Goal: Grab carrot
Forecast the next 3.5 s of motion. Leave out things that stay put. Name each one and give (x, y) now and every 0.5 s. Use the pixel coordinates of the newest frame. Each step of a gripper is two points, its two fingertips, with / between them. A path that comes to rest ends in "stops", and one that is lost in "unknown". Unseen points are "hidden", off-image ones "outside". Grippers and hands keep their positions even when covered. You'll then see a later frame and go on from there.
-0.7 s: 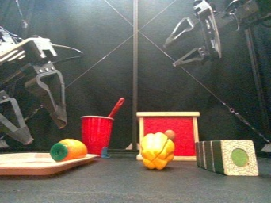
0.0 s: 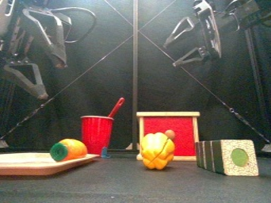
orange toy carrot: (69, 150) (69, 150) (69, 150) (69, 150) (70, 150) (70, 150) (71, 145) (72, 132)
left gripper: (43, 98)/(62, 67) (44, 111)/(67, 88) (45, 123)/(72, 109) (49, 136)/(77, 128) (55, 148)/(82, 144) (55, 154)/(80, 153) (57, 147)/(77, 149) (57, 133)/(77, 135)
right gripper: (165, 47)/(174, 65) (171, 49)/(180, 67) (177, 50)/(186, 69) (180, 52)/(189, 70) stops

